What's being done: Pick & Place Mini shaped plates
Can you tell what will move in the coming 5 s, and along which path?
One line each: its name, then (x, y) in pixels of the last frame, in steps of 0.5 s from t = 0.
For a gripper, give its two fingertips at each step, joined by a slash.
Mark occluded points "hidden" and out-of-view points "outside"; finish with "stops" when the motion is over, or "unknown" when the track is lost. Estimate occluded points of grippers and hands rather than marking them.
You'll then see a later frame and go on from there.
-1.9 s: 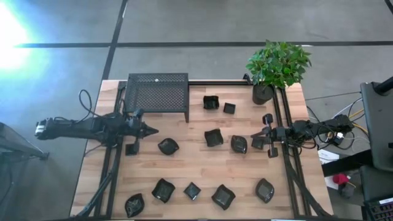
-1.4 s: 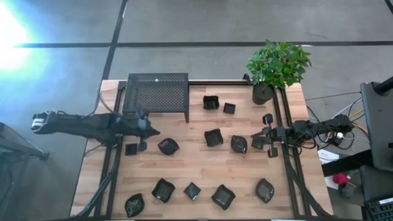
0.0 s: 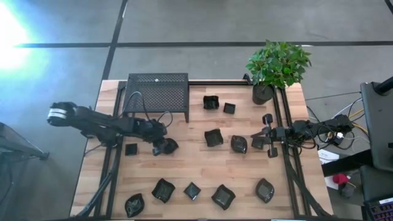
black leaf-shaped mini plate: (168, 146) (169, 146) (169, 147) (169, 148) (169, 149) (173, 144) (172, 121) (163, 98) (150, 84) (145, 81) (145, 80)
robot's left gripper: (165, 140)/(165, 142) (167, 138)/(168, 141) (166, 139)/(166, 141) (166, 141)/(166, 143) (166, 144)/(166, 144) (169, 138)/(169, 138) (168, 116)/(168, 116) (157, 92)/(157, 92) (141, 81)/(141, 81) stops

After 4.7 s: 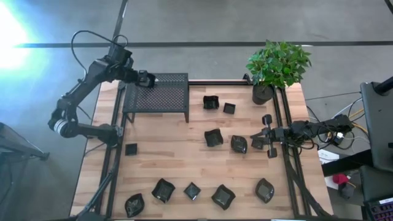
robot's left gripper: (138, 79)/(138, 79) (138, 80)/(138, 80) (138, 80)/(138, 80) (137, 80)/(139, 80) (140, 76)/(143, 77) (139, 83)/(142, 85) (139, 88)/(142, 89) (138, 83)/(140, 85) (144, 81)/(147, 82) (145, 82)/(147, 84) (142, 78)/(145, 79)

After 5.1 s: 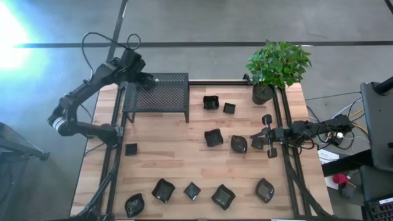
robot's left gripper: (142, 75)/(144, 77) (148, 89)/(150, 91) (158, 116)/(160, 119) (164, 136)/(164, 139) stops
robot's right gripper: (250, 138)/(250, 138) (250, 138)/(250, 138) (250, 138)/(250, 138) (250, 138)/(250, 138) (250, 138)/(250, 138) (250, 131)/(250, 131) (241, 131)/(241, 131) (231, 134)/(231, 134) (224, 136)/(227, 133) (222, 136)/(224, 133) (219, 136)/(222, 133)

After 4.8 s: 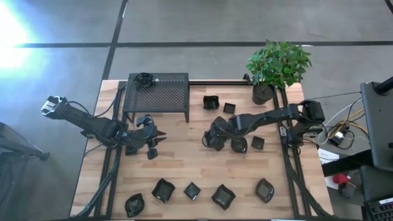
black wavy square mini plate: (214, 138) (214, 138) (214, 138) (213, 138) (214, 139) (211, 134) (207, 129) (205, 126) stops
robot's left gripper: (166, 134)/(167, 138) (166, 134)/(167, 138) (166, 134)/(167, 138) (166, 134)/(167, 138) (166, 134)/(167, 138) (172, 134)/(172, 138) (180, 135)/(181, 138) (193, 124)/(194, 127) (200, 119)/(202, 122) (199, 117)/(201, 120) (198, 116)/(200, 119)
robot's right gripper: (219, 136)/(221, 133) (220, 136)/(222, 133) (219, 137)/(222, 135) (218, 137)/(219, 135) (220, 136)/(220, 136) (216, 129)/(216, 129) (214, 124)/(214, 124) (211, 120)/(211, 120) stops

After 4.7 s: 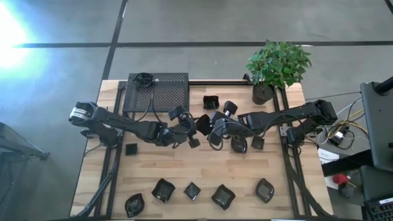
black wavy square mini plate: (204, 125) (204, 125) (203, 126) (201, 125) (195, 109) (182, 85) (174, 77) stops
robot's left gripper: (199, 118)/(201, 121) (198, 116)/(200, 119) (199, 118)/(199, 118) (198, 118)/(198, 118) (191, 103)/(191, 103) (176, 77)/(176, 77) (167, 77)/(167, 77) stops

